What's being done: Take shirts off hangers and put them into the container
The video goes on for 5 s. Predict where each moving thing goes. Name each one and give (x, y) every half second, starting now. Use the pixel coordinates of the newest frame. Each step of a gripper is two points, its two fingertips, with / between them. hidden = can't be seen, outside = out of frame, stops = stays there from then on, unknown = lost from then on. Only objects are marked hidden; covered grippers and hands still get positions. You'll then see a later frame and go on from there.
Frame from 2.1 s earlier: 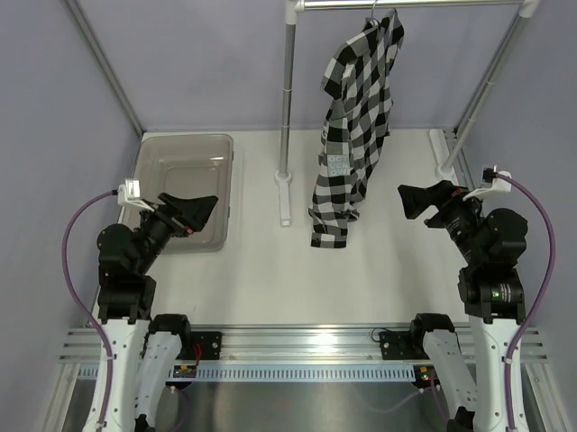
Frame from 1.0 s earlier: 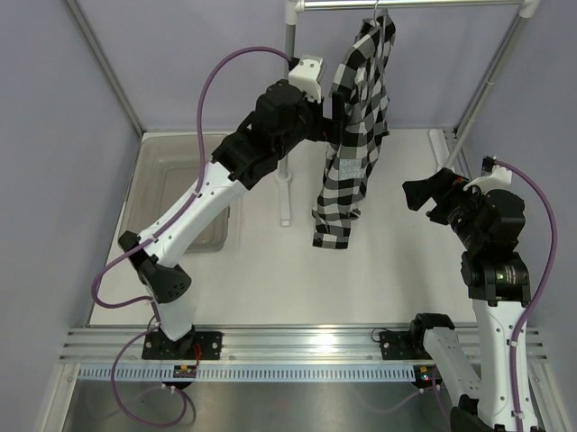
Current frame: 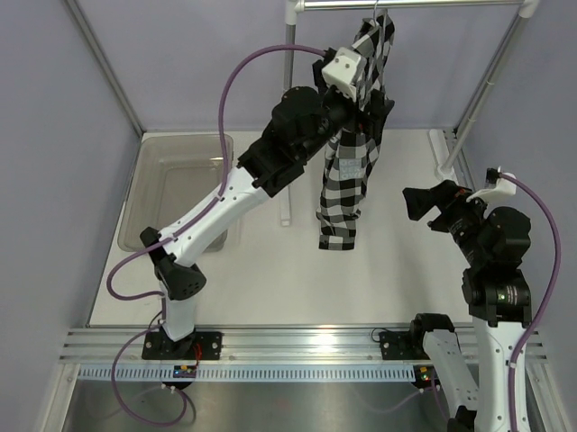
black and white checkered shirt: (352, 131) (352, 129) (352, 129) (353, 129) (362, 123) (368, 133) (358, 169) (345, 209) (332, 249) (335, 251) (339, 249)
cream plastic hanger: (367, 53) (368, 52) (370, 53) (372, 53) (383, 48) (383, 72) (374, 122) (369, 168) (365, 215) (372, 212) (377, 207)
robot's left gripper: (354, 81)/(391, 100) (343, 75)/(382, 91) (346, 80)/(365, 86) (356, 86)/(357, 87) (367, 68)/(368, 69) (362, 95)/(364, 96) (334, 142)/(335, 143) (276, 205)/(276, 206) (326, 228)/(327, 229) (331, 218)/(331, 219) (332, 218)/(333, 218)
robot's right gripper: (407, 189)/(436, 196) (402, 193)/(430, 199) (401, 194)/(430, 199) (400, 195)/(428, 199) (398, 195)/(426, 199) (398, 194)/(426, 198) (399, 195)/(427, 200) (394, 188)/(409, 185) (379, 178)/(394, 172) (381, 187)/(394, 182) (376, 182)/(386, 180)

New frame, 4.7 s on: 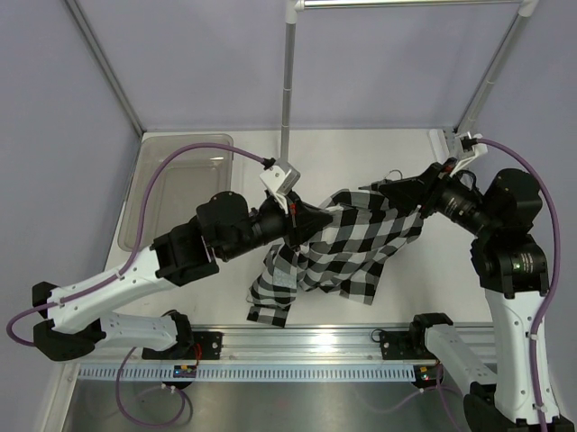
black and white checkered shirt: (337, 249) (340, 249) (343, 249) (346, 248) (347, 247) (351, 245) (366, 241) (359, 243) (358, 243) (350, 243) (349, 242)
cream plastic hanger: (375, 207) (377, 207) (380, 207) (382, 207) (389, 207) (396, 207) (404, 207) (398, 207) (396, 207) (393, 205) (390, 193)
robot's left gripper: (331, 217)/(332, 217) (332, 218)/(333, 219) (309, 211)/(330, 235) (307, 222)/(318, 232) (301, 228)/(301, 228) (238, 211)/(240, 212) (279, 208)/(304, 227) (293, 204)/(319, 224) (318, 209)/(318, 209) (263, 202)/(264, 203) (272, 230)/(272, 230)
robot's right gripper: (380, 186)/(393, 183) (376, 181)/(378, 180) (378, 179)/(379, 178) (386, 177)/(386, 177) (385, 184)/(386, 184) (430, 183)/(430, 183) (422, 178)/(423, 178) (413, 178)/(413, 179) (413, 179)/(413, 179) (424, 183)/(424, 184) (437, 158)/(437, 158)

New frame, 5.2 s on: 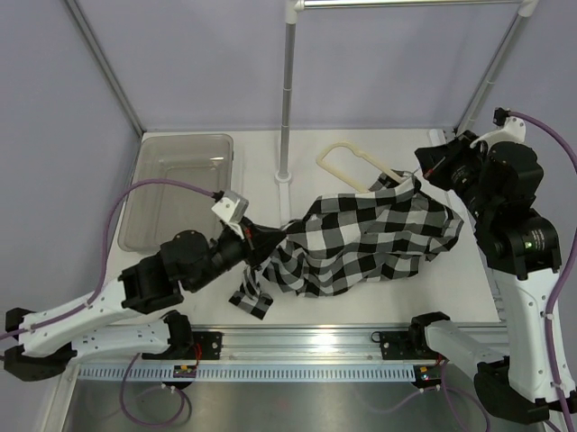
black and white checkered shirt: (352, 241) (343, 251) (343, 254) (343, 256) (343, 257) (343, 257) (342, 256) (340, 261) (336, 268) stops
cream plastic hanger: (389, 185) (368, 201) (363, 213) (362, 218) (361, 220) (360, 219) (357, 216) (349, 215) (329, 219) (320, 205) (333, 153)
robot's left gripper: (286, 233)/(286, 234) (287, 228)/(308, 246) (259, 207)/(273, 233) (308, 212)/(327, 235) (300, 207)/(315, 226) (307, 213)/(315, 223) (311, 211)/(312, 212) (307, 209)/(308, 209) (319, 172)/(321, 172) (281, 178)/(283, 179) (347, 148)/(349, 149)
robot's right gripper: (421, 152)/(421, 152) (381, 157)/(382, 157) (363, 167)/(363, 167) (360, 173)/(360, 172) (359, 175)/(359, 175) (358, 174)/(358, 174) (362, 168)/(362, 167) (360, 187)/(382, 170) (382, 195)/(411, 188) (384, 202)/(413, 195) (387, 211)/(415, 205)

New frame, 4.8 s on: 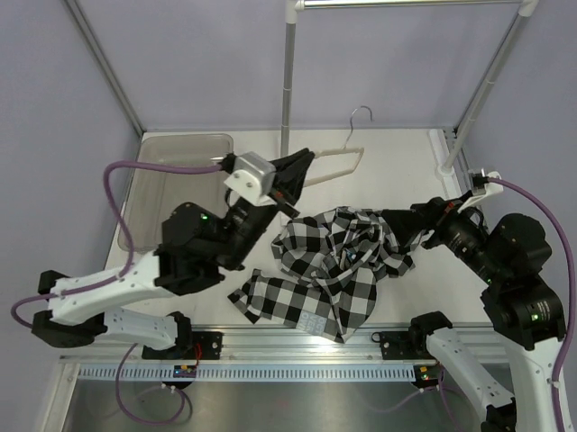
cream plastic hanger: (326, 165) (347, 130) (348, 86) (341, 57) (343, 56) (356, 59) (368, 60) (362, 57) (360, 52) (365, 54) (370, 56)
robot's left gripper: (312, 152)/(313, 153) (358, 138)/(360, 139) (345, 70)/(347, 71) (346, 50)/(348, 51) (338, 33)/(340, 33) (350, 68)/(360, 72) (335, 93)/(383, 113) (289, 128)/(330, 152) (347, 209)/(373, 233) (352, 228)/(375, 249) (349, 232)/(372, 252)
robot's right gripper: (384, 211)/(412, 205) (389, 201)/(418, 201) (403, 213)/(431, 211) (392, 214)/(420, 213) (392, 218)/(419, 214) (393, 219)/(421, 215) (395, 211)/(425, 214) (405, 211)/(435, 218) (428, 225)/(458, 229) (449, 236)/(481, 242) (449, 237)/(481, 244)

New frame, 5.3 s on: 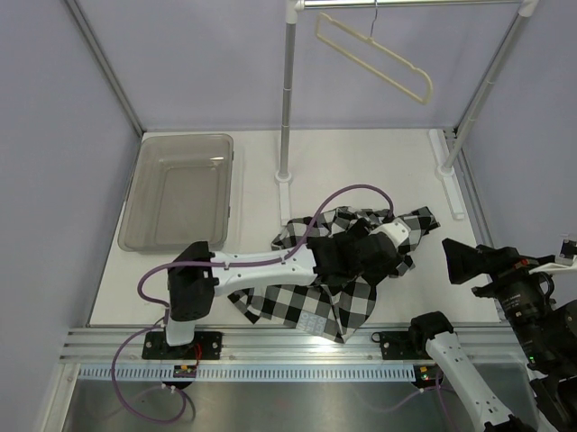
black and white checkered shirt: (334, 270) (334, 269) (329, 240) (258, 184) (163, 176) (227, 171) (248, 146) (209, 121) (171, 96) (141, 107) (134, 112)
robot's left gripper: (356, 244)/(378, 267) (355, 253)/(372, 270) (353, 215)/(353, 215) (185, 64)/(185, 64) (105, 3)/(105, 3) (184, 28)/(184, 28) outside outside outside outside outside
robot's right gripper: (448, 238)/(480, 244) (454, 241)/(486, 246) (446, 241)/(478, 246) (415, 236)/(445, 236) (363, 242)/(383, 236) (363, 255)/(376, 238) (362, 254)/(374, 236) (354, 244)/(366, 230) (353, 244)/(365, 229) stops

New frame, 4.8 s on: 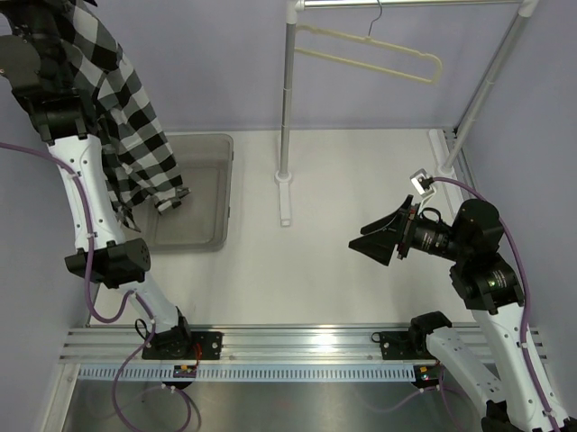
black and white checkered shirt: (121, 116) (162, 105) (173, 108) (164, 122) (154, 135) (172, 131) (194, 152) (184, 171) (194, 181) (192, 185) (185, 187)
robot's left gripper: outside outside outside outside (92, 3)/(92, 3) (132, 8)/(132, 8) (156, 66)/(156, 66) (124, 84)/(124, 84) (158, 111)/(158, 111) (156, 132)/(156, 132) (106, 138)/(106, 138)
robot's right gripper: (350, 242)/(361, 229) (352, 243)/(362, 230) (354, 247)/(364, 232) (355, 251)/(365, 235) (356, 252)/(366, 236) (365, 264)/(374, 243) (369, 272)/(378, 249) (371, 276)/(379, 253) stops

